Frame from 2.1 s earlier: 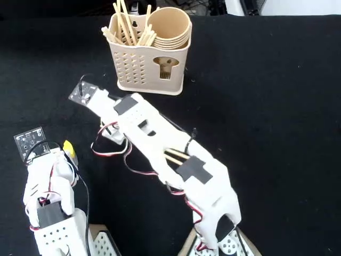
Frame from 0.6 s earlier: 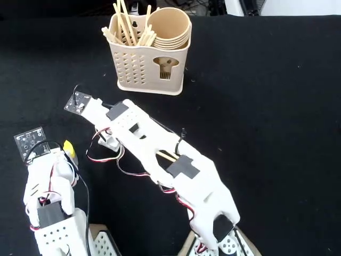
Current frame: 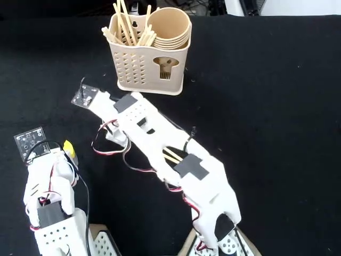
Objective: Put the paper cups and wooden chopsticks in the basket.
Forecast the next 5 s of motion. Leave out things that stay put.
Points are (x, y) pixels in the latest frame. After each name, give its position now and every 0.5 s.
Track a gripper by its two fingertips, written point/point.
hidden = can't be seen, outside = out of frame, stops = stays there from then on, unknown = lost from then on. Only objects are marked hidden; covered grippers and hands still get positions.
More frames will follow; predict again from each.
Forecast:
wooden chopstick: (147, 147) (146, 147) (147, 149) (155, 153) (162, 154) (163, 153) (161, 153) (159, 153) (139, 109) (113, 40) (122, 23)
wooden chopstick: (150, 140) (149, 143) (149, 147) (156, 152) (163, 153) (164, 151) (162, 151) (161, 149) (140, 106) (115, 37) (125, 22)
right gripper: (128, 138)/(134, 129) (127, 138)/(132, 132) (128, 140)/(132, 136) (137, 146)/(140, 142) (144, 146)/(147, 142) (142, 143)/(146, 138) (139, 142)/(142, 137) (135, 139)/(138, 135) (116, 94)/(120, 89) (95, 28)/(100, 24) (110, 5)/(117, 3)

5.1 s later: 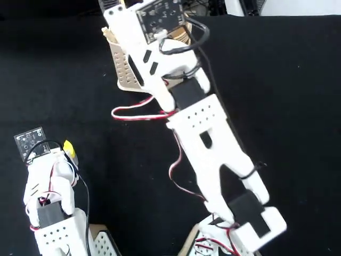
wooden chopstick: (126, 22) (127, 28) (128, 33) (128, 38) stops
wooden chopstick: (129, 22) (131, 28) (134, 34) (136, 39) stops
left gripper: (72, 155)/(67, 141) (72, 155)/(67, 141) (72, 155)/(67, 141) (72, 155)/(67, 141) (64, 160)/(60, 150) (57, 165)/(52, 159) (57, 166)/(52, 160) (57, 166)/(53, 161) (67, 168)/(63, 164) (80, 171)/(76, 169) (88, 172)/(84, 171)
right gripper: (115, 3)/(123, 1) (120, 4)/(133, 2) (126, 5)/(143, 3) (132, 6)/(153, 4) (153, 57)/(168, 54) (175, 108)/(183, 104) (179, 129)/(186, 126) (183, 150)/(189, 148) (191, 160)/(197, 158) (200, 167)/(206, 165) (207, 171)/(212, 170)

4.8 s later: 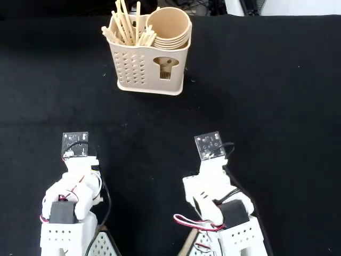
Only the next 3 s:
right gripper: (206, 171)/(211, 170) (208, 171)/(214, 170) (224, 171)/(229, 171) stops

